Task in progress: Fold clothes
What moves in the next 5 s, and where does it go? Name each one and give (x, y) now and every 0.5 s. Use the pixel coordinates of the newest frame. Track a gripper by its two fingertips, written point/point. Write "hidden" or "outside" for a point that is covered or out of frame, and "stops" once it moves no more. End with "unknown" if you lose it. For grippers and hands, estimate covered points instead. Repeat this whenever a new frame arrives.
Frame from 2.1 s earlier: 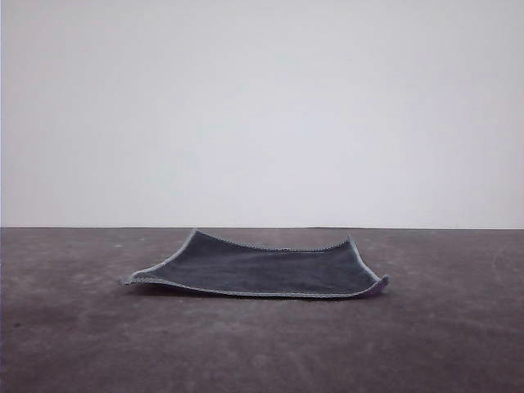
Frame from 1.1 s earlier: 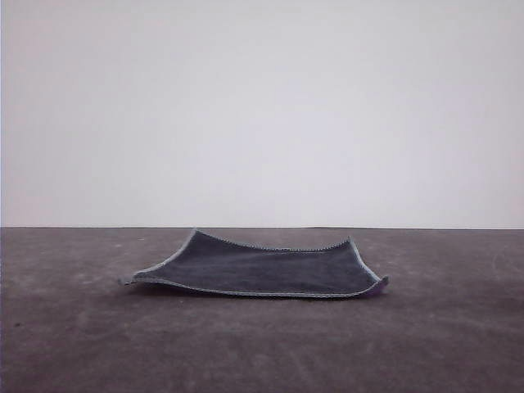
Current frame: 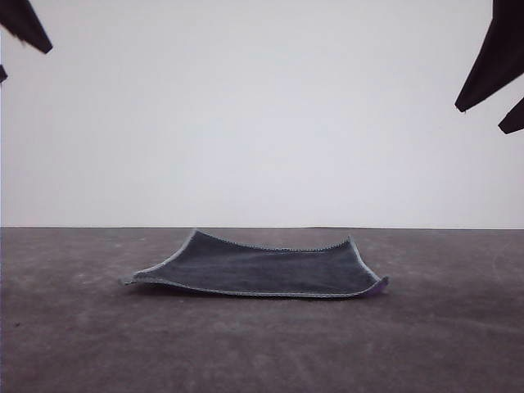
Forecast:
robot's left gripper: (14, 70)/(42, 50) (76, 107)/(105, 91) (150, 143)/(172, 128) (169, 203)/(189, 191) (180, 225)/(199, 214) (190, 243)/(209, 232) (204, 245)/(222, 234) (204, 245)/(222, 234) (204, 245)/(222, 234) (204, 245)/(223, 234) (214, 239)/(214, 239)
robot's right gripper: (464, 104)/(495, 122) (425, 97)/(455, 117) (375, 160)/(398, 178) (351, 199)/(372, 214) (344, 217)/(363, 232) (344, 223)/(364, 238) (345, 223)/(364, 238) (340, 231)/(359, 247) (333, 235)/(350, 252) (328, 233)/(342, 247) (338, 246)/(339, 247)

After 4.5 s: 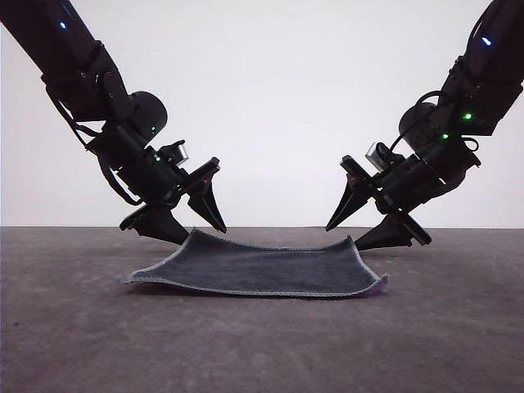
gray and purple cloth: (255, 269) (255, 270) (255, 270) (257, 268) (259, 264) (255, 255) (264, 247) (265, 251) (265, 256) (265, 263) (264, 271)
robot's left gripper: (204, 245)/(223, 234) (214, 239)/(214, 239) (212, 241)/(212, 241) (211, 237)/(211, 237) (216, 226)/(217, 226) (215, 200)/(215, 200) (209, 194)/(209, 194) (181, 230)/(181, 230) (171, 237)/(172, 236) (157, 238)/(180, 227) (126, 176)/(153, 159)
robot's right gripper: (328, 233)/(342, 247) (338, 246)/(339, 247) (337, 250)/(337, 250) (340, 239)/(341, 239) (331, 230)/(331, 230) (335, 222)/(335, 222) (348, 203)/(348, 203) (348, 218)/(348, 218) (364, 226)/(364, 226) (349, 226)/(364, 231) (382, 148)/(402, 157)

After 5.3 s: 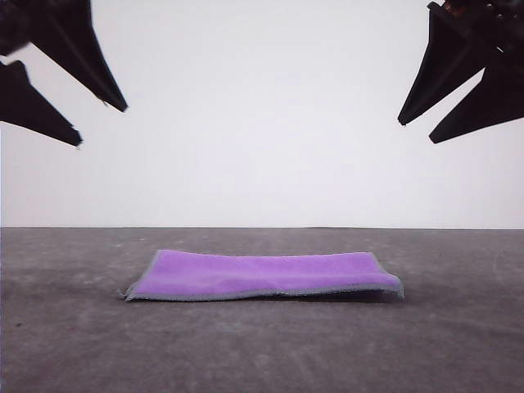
gray and purple cloth: (264, 276) (264, 276) (264, 276) (264, 276) (266, 275) (268, 276) (251, 275) (220, 270) (206, 269) (201, 270) (201, 270)
robot's left gripper: (93, 135)/(122, 112) (67, 115)/(98, 89) (66, 114)/(97, 88) (66, 114)/(97, 88) (66, 114)/(97, 88) (64, 99)/(94, 70) (63, 95)/(93, 67) (63, 95)/(93, 66) (57, 100)/(88, 71) (58, 100)/(88, 70) (40, 81)/(71, 53)
robot's right gripper: (405, 119)/(427, 133) (403, 171)/(424, 191) (368, 227)/(390, 246) (350, 250)/(372, 272) (336, 255)/(358, 277) (353, 276)/(358, 281) (333, 276)/(333, 276) (248, 219)/(248, 219) (181, 221)/(197, 235) (210, 171)/(227, 183) (312, 144)/(329, 152)

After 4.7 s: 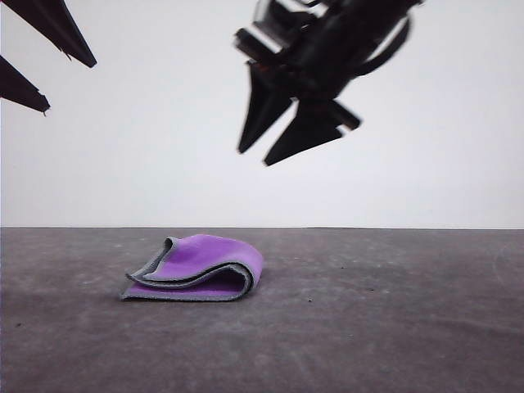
robot's left gripper: (57, 97)/(87, 67) (33, 70)/(64, 43) (42, 59)/(42, 59) (45, 56)/(45, 56) outside outside outside stops
robot's right gripper: (238, 152)/(255, 161) (361, 136)/(380, 145) (404, 129)/(405, 130) (400, 124)/(401, 125) (384, 95)/(385, 96) (370, 59)/(371, 60) (377, 43)/(378, 44) outside outside stops

